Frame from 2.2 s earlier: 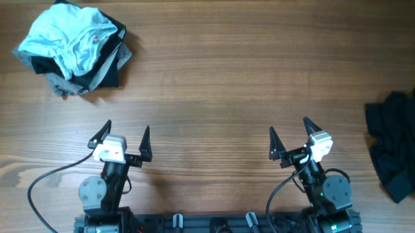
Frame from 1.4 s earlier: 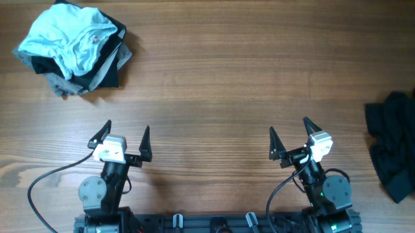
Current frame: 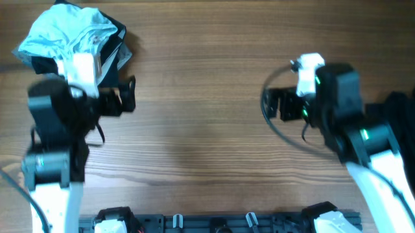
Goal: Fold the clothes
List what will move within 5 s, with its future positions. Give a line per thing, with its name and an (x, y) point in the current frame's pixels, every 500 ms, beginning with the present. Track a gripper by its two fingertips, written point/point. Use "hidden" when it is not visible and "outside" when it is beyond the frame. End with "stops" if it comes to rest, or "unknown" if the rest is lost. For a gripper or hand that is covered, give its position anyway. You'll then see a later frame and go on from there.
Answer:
black T-shirt: (396, 144) (396, 144) (396, 144) (389, 126) (317, 114) (298, 113) (296, 114) (296, 115) (296, 115) (283, 108) (240, 100)
robot's left gripper: (95, 75)/(132, 77) (108, 64)/(142, 69) (109, 67)/(143, 71) (108, 65)/(143, 70) (97, 59)/(136, 66) (142, 68)/(169, 74) (187, 85)/(207, 94) (198, 95)/(215, 103) (201, 102)/(220, 113) (178, 77)/(204, 92) (127, 59)/(162, 68)
robot's right gripper: (262, 94)/(297, 90) (355, 83)/(371, 97) (366, 105)/(377, 115) (360, 79)/(361, 79) (195, 101)/(211, 94) (289, 70)/(307, 77) (284, 85)/(300, 94) (279, 93)/(298, 101) (287, 66)/(306, 75) (275, 63)/(276, 64) (184, 78)/(202, 78)

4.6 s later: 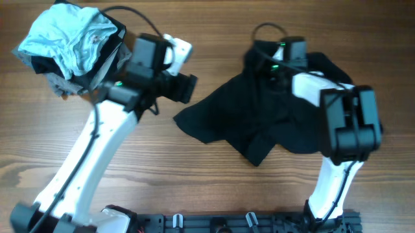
black T-shirt: (280, 106) (230, 99) (230, 99) (230, 99) (230, 99) (232, 101) (235, 106) (233, 109) stops
robot's left gripper: (167, 70)/(194, 84) (128, 60)/(163, 69) (169, 76)/(185, 80) (178, 87)/(178, 88) (150, 88)/(156, 87) (188, 86)/(201, 89) (170, 89)/(170, 89) (170, 78)/(176, 78) (181, 78)/(198, 82) (178, 79)/(197, 84) (177, 78)/(197, 83)
robot's right gripper: (256, 62)/(258, 63) (209, 64)/(227, 66) (272, 115)/(291, 125) (271, 114)/(289, 123) (262, 139)/(278, 144) (251, 142)/(263, 144) (326, 127)/(328, 129) (301, 113)/(316, 121) (293, 131)/(300, 134) (316, 107)/(317, 108) (328, 86)/(342, 96)

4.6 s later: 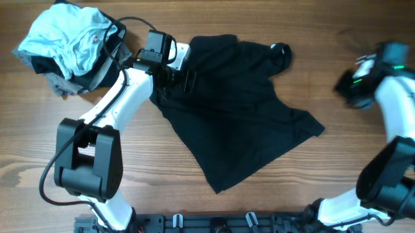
black T-shirt: (233, 109) (233, 109) (233, 109) (233, 109) (274, 103) (282, 102) (270, 103) (229, 107) (265, 103) (297, 99) (300, 98)
robot's left gripper: (176, 78)/(197, 84) (176, 78)/(197, 83) (175, 83)/(196, 88) (175, 83)/(196, 88) (174, 79)/(199, 85) (176, 84)/(197, 89) (172, 96)/(172, 96) (125, 100)/(130, 98) (125, 102)/(138, 98) (129, 95)/(151, 88) (186, 85)/(206, 89)
robot's right gripper: (342, 90)/(342, 90) (306, 87)/(322, 95) (275, 111)/(287, 112) (283, 114)/(283, 114) (362, 68)/(376, 76) (328, 84)/(348, 102) (312, 104)/(334, 122) (301, 120)/(318, 137) (297, 118)/(298, 118) (412, 58)/outside (346, 81)/(364, 104)

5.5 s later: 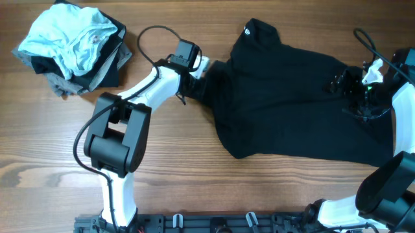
black T-shirt: (300, 98) (253, 98) (253, 98) (253, 98) (251, 98) (251, 99) (249, 97) (248, 93) (249, 91) (250, 88) (250, 87)
robot's left gripper: (198, 91)/(198, 91) (139, 76)/(149, 75) (160, 110)/(170, 108) (180, 149)/(195, 148) (176, 140)/(176, 140) (164, 92)/(168, 92) (158, 119)/(177, 120) (158, 118)/(181, 119) (175, 139)/(176, 139) (196, 79)/(196, 79) (179, 102)/(201, 104)
robot's right gripper: (322, 88)/(343, 108) (313, 108)/(334, 128) (309, 115)/(329, 134) (309, 115)/(329, 134) (309, 114)/(329, 133) (311, 125)/(332, 146) (307, 138)/(319, 153) (319, 105)/(319, 105) (322, 97)/(322, 97) (321, 100)/(321, 101) (320, 100)/(322, 103)

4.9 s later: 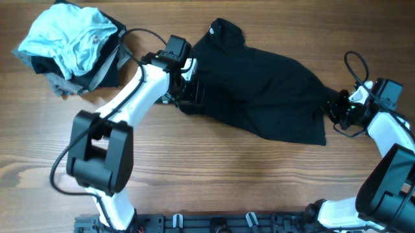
black T-shirt: (250, 87) (250, 87) (250, 88) (249, 90) (247, 91) (247, 91) (251, 94) (255, 96) stops
robot's left gripper: (182, 99)/(203, 100) (176, 114)/(192, 116) (184, 121)/(184, 121) (178, 118)/(179, 118) (156, 113)/(184, 116) (161, 102)/(178, 102) (169, 103)/(180, 103) (166, 113)/(189, 110) (179, 110)/(184, 110) (146, 97)/(156, 93) (187, 137)/(198, 139)
robot's right gripper: (320, 100)/(322, 103) (320, 101)/(322, 104) (320, 102)/(322, 105) (319, 104)/(321, 108) (315, 121)/(324, 133) (297, 133)/(305, 143) (318, 141)/(318, 141) (366, 118)/(376, 139) (362, 119)/(373, 139) (353, 113)/(364, 132) (349, 111)/(361, 130)

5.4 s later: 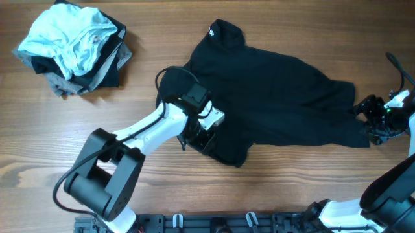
black T-shirt: (257, 96) (257, 109) (254, 111) (250, 113) (224, 112) (214, 112) (223, 109) (227, 108) (226, 108) (232, 111) (236, 113)
robot's left gripper: (202, 144)/(213, 151) (190, 171)/(190, 171) (181, 148)/(198, 153) (186, 110)/(186, 110) (140, 101)/(144, 100) (165, 100)/(175, 99) (165, 104)/(185, 105) (162, 105)/(184, 105) (176, 59)/(185, 61) (179, 66)/(182, 67) (172, 62)/(182, 63)
robot's right gripper: (349, 110)/(361, 129) (349, 109)/(362, 129) (350, 109)/(362, 128) (348, 109)/(360, 125) (321, 76)/(340, 84) (305, 77)/(321, 84) (331, 64)/(331, 64) (337, 69)/(352, 79) (319, 107)/(328, 116) (316, 127)/(317, 127) (342, 141)/(357, 155)

